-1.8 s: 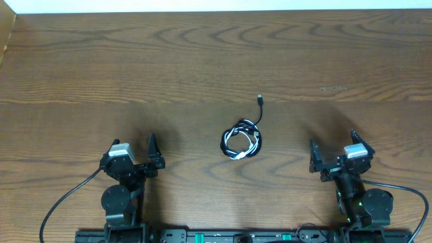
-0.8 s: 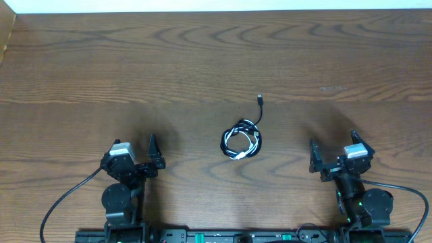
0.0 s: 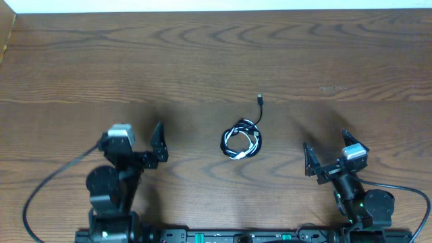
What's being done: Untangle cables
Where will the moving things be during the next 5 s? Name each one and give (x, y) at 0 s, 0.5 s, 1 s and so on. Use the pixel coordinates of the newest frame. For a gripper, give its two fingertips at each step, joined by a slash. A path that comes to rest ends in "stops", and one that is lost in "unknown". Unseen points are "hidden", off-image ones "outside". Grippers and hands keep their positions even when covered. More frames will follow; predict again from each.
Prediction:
black cable: (243, 136) (243, 136) (243, 136) (243, 136) (242, 133) (236, 119) (233, 106) (239, 110) (239, 111) (238, 106) (237, 97)
white cable: (242, 140) (242, 140) (242, 140) (242, 140) (241, 138) (236, 126) (233, 111) (240, 116) (240, 117) (240, 110) (236, 101)
robot's left gripper: (126, 123)/(161, 124) (148, 91)/(181, 96) (175, 93)/(205, 97) (226, 117)/(244, 123) (236, 124)/(246, 127) (240, 104)/(241, 104) (238, 99)/(239, 98) (245, 102)/(246, 102) (245, 103)/(246, 102) (247, 89)/(248, 89) (249, 76)/(249, 75)
robot's right gripper: (305, 143)/(340, 132) (306, 133)/(340, 123) (307, 108)/(341, 101) (296, 112)/(324, 104) (300, 115)/(319, 111) (298, 111)/(309, 110) (268, 96)/(279, 95) (263, 84)/(274, 88) (272, 84)/(272, 84) (264, 92)/(264, 92) (246, 93)/(246, 93)

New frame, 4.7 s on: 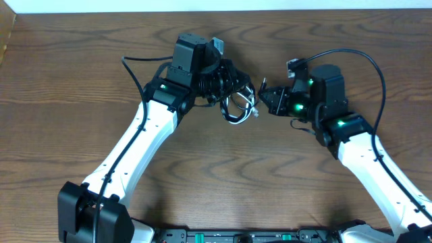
black cable: (238, 101) (236, 95) (236, 95) (223, 110) (224, 117) (230, 122) (235, 126) (238, 128) (240, 128) (242, 129) (245, 129)
white cable: (241, 105) (233, 98) (237, 95) (227, 113) (229, 121) (235, 126) (240, 131) (243, 132) (244, 132) (246, 132) (250, 132)
robot's left gripper: (248, 78)/(249, 77) (251, 71)/(251, 70) (242, 65)/(242, 64) (229, 94)/(230, 94) (234, 115)/(242, 113) (206, 121)/(221, 118) (206, 127)/(220, 124) (213, 131)/(221, 130) (215, 128)/(229, 126) (211, 137)/(224, 132) (217, 134)/(230, 129)
robot's right gripper: (260, 93)/(260, 93) (237, 96)/(237, 96) (228, 101)/(245, 104) (247, 124)/(267, 127) (269, 122)/(289, 128) (270, 122)/(292, 127) stops

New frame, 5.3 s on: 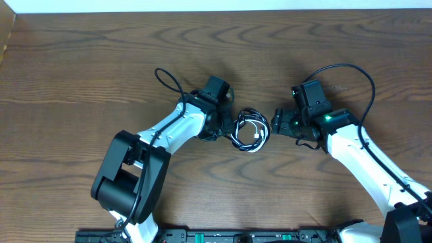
black cable: (247, 128) (254, 128) (255, 126) (254, 122) (253, 124) (255, 123) (262, 121) (269, 119) (268, 119) (271, 119) (280, 118)
white cable: (252, 132) (259, 132) (260, 130) (258, 127) (258, 130) (259, 129) (266, 125) (272, 121) (274, 119) (277, 117) (285, 116)
robot's left gripper: (218, 134)/(232, 129) (227, 131)/(241, 129) (243, 130)/(244, 130) (243, 116)/(244, 115) (242, 115)/(243, 115) (231, 118)/(232, 117) (228, 122)/(235, 120) (238, 121)/(256, 119) (243, 128)/(261, 124) (264, 130)/(266, 129) (276, 135)/(277, 135)
robot's right gripper: (273, 122)/(295, 127) (273, 123)/(295, 128) (272, 122)/(295, 127) (259, 114)/(279, 119) (246, 116)/(258, 120) (246, 119)/(256, 121) (247, 119)/(247, 119) (257, 110)/(257, 110) (258, 111)/(258, 111) (260, 109)/(260, 109) (272, 109)/(272, 109)

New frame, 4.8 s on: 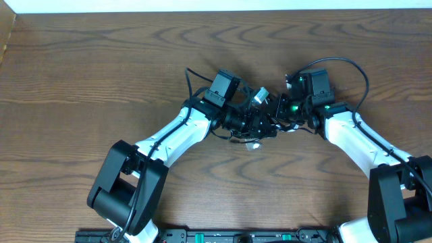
black cable: (277, 118) (284, 119) (287, 123) (268, 131) (268, 131) (271, 132) (264, 123) (251, 107) (237, 92) (248, 97) (260, 120)
white cable: (281, 115) (288, 117) (292, 120) (275, 129) (275, 129) (278, 130) (271, 121) (257, 105) (244, 89) (252, 93) (263, 114)
robot's left gripper: (276, 134)/(276, 134) (255, 118)/(262, 118) (235, 109)/(245, 106) (227, 107)/(240, 106) (253, 111)/(271, 120) (256, 121)/(271, 122) (264, 128)/(274, 129) (258, 120)/(259, 120) (230, 77)/(231, 77) (235, 73)/(236, 72) (209, 79)/(210, 78)
robot's right gripper: (268, 109)/(268, 109) (281, 103)/(281, 103) (278, 112)/(278, 112) (273, 106)/(294, 103) (293, 112)/(315, 113) (295, 113)/(316, 113) (295, 113)/(316, 113) (294, 113)/(316, 113) (272, 96)/(287, 98) (250, 92)/(258, 96) (273, 123)/(273, 123)

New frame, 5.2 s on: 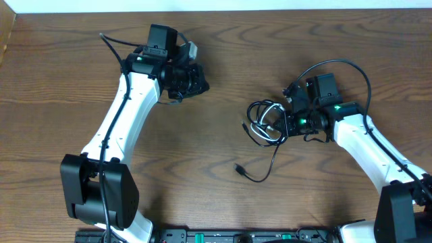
black cable: (265, 130) (265, 132) (256, 125) (246, 110) (252, 99) (252, 88) (256, 86) (262, 91) (251, 99) (216, 105) (232, 107)
white cable: (267, 123) (267, 126) (259, 119) (248, 102) (247, 88) (248, 80) (254, 82) (262, 88) (250, 97) (212, 101) (229, 102)
robot's left gripper: (207, 87)/(208, 86) (241, 102)/(259, 106) (266, 121)/(267, 122) (240, 92)/(241, 92) (250, 70)/(250, 69) (250, 69)/(251, 68) (250, 69)/(250, 68) (241, 85)/(241, 85) (235, 95)/(235, 96) (205, 99)/(205, 100) (233, 99)/(234, 99)
robot's right gripper: (276, 125)/(276, 125) (274, 128)/(275, 127) (274, 125)/(274, 125) (270, 105)/(286, 110) (241, 97)/(263, 102) (240, 82)/(262, 89) (258, 102)/(258, 102) (291, 98)/(291, 98) (300, 85)/(300, 85) (336, 80)/(336, 80) (288, 88)/(299, 88)

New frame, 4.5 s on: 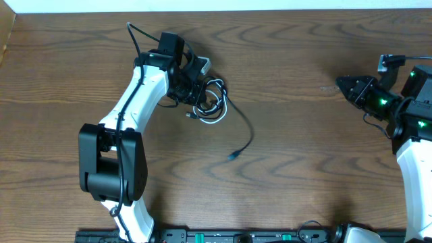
black cable: (215, 105) (231, 107) (247, 108) (260, 110) (265, 115) (297, 126) (300, 126) (300, 126) (292, 128) (281, 130) (269, 130)
white cable: (211, 101) (228, 102) (246, 103) (259, 106) (266, 112) (299, 123) (302, 124) (303, 124) (294, 125) (283, 126) (270, 127)
robot's left gripper: (204, 99)/(205, 99) (232, 100)/(232, 100) (242, 96)/(242, 96) (239, 94)/(239, 94) (245, 104)/(246, 104) (208, 93)/(209, 94) (226, 98)/(241, 97) (270, 121)/(288, 115) (284, 124)/(300, 120) (252, 117)/(267, 120) (241, 107)/(256, 111)
robot's right gripper: (337, 79)/(337, 79) (291, 87)/(302, 87) (255, 94)/(275, 95) (275, 101)/(288, 106) (282, 110)/(282, 110) (313, 124)/(328, 128) (309, 109)/(329, 117) (320, 111)/(340, 121) stops

